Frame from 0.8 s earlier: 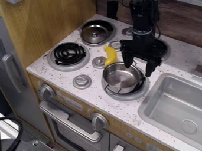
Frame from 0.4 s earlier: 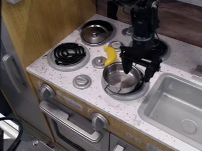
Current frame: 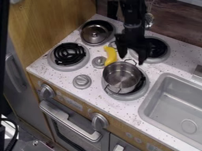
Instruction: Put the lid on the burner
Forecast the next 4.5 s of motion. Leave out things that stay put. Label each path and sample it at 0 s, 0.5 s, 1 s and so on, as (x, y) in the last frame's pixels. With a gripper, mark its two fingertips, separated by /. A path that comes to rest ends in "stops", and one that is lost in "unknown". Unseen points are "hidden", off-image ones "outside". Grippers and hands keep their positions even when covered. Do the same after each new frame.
metal pot lid: (94, 35) (94, 35) (94, 35) (94, 35) (94, 35) (94, 35) (96, 34) (95, 34) (90, 32) (76, 44)
black robot gripper: (122, 58)/(140, 65) (106, 42)/(123, 47) (98, 37)/(114, 40) (92, 33)/(108, 36) (86, 36)/(102, 39) (85, 38)/(100, 40) (90, 38)/(98, 40) (93, 39)/(96, 39) (87, 37)/(91, 37) (74, 49)/(78, 49)

